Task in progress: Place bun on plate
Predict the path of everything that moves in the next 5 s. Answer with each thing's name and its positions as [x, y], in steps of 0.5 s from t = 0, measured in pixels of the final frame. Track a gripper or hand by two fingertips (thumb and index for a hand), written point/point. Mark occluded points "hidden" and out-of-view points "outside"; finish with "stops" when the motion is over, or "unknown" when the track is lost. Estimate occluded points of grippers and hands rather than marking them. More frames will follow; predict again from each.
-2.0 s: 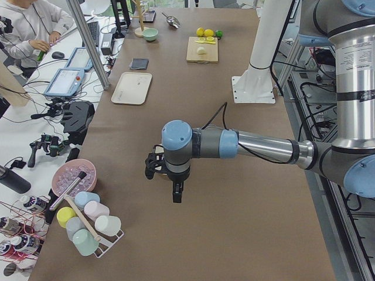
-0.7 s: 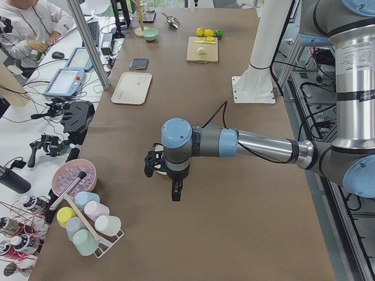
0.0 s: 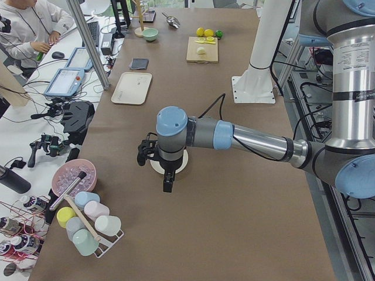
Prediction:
round cream plate: [169, 160] [169, 160] [169, 160] [169, 160] [170, 158] [170, 156] [170, 156] [169, 149] [167, 139] [163, 115] [165, 95]
hand on the left: [49, 46]/[48, 51] [38, 34]/[36, 37] [28, 23]/[24, 23] [17, 11]/[12, 8] [13, 7]/[7, 4] [11, 5]/[5, 2] [12, 5]/[5, 2] [31, 21]/[29, 22] [53, 39]/[55, 43] stops
robot's left gripper: [168, 190]/[172, 169] [153, 184]/[161, 164] [147, 187]/[156, 167] [154, 183]/[161, 165] [159, 188]/[165, 171] [162, 184]/[166, 168] [163, 181]/[166, 169] [165, 175]/[167, 168] [163, 159]/[163, 158] [158, 128]/[158, 127] [166, 105]/[166, 104]
robot's right gripper: [193, 3]/outside outside outside [182, 6]/[182, 2] [182, 12]/[182, 8] stops

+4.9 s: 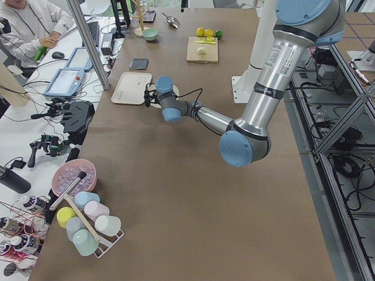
round cream plate: [163, 96] [176, 89] [182, 87] stops
robot's left gripper: [164, 108]/[164, 107] [177, 97]/[177, 96] [183, 96]/[183, 95] [178, 98]/[178, 86] [162, 104]/[163, 91] [146, 118]/[151, 105] [140, 131]/[146, 118] stops
robot's right gripper: [182, 12]/[182, 8] [182, 12]/[182, 8] [182, 12]/[182, 8] [182, 16]/[182, 12] [187, 33]/[188, 28] [198, 46]/[197, 40] [202, 53]/[201, 46] [202, 54]/[200, 47] [201, 54]/[200, 50] [200, 56]/[199, 52] [197, 58]/[196, 56]

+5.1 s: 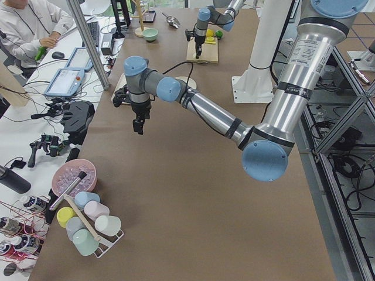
small pale bun: [197, 56] hidden hidden hidden hidden [187, 89] stops
hand on the left: [54, 40]/[56, 43] [54, 40]/[56, 43] [54, 40]/[56, 43] [54, 40]/[56, 43] [50, 41]/[52, 46] [47, 43]/[47, 48] [46, 47]/[46, 52] [45, 51]/[44, 56] stops
robot's left gripper: [141, 134]/[147, 120] [141, 134]/[147, 120] [141, 136]/[148, 122] [141, 137]/[148, 123] [134, 161]/[142, 144] [157, 211]/[161, 188] [167, 217]/[170, 193] [167, 217]/[170, 193] stops
robot's right gripper: [196, 59]/[196, 56] [189, 72]/[190, 69] [183, 86]/[184, 83] [183, 88]/[184, 81] [175, 77]/[176, 69] [171, 53]/[171, 46] [176, 26]/[177, 19] [190, 6]/[188, 0] [198, 3]/outside stops

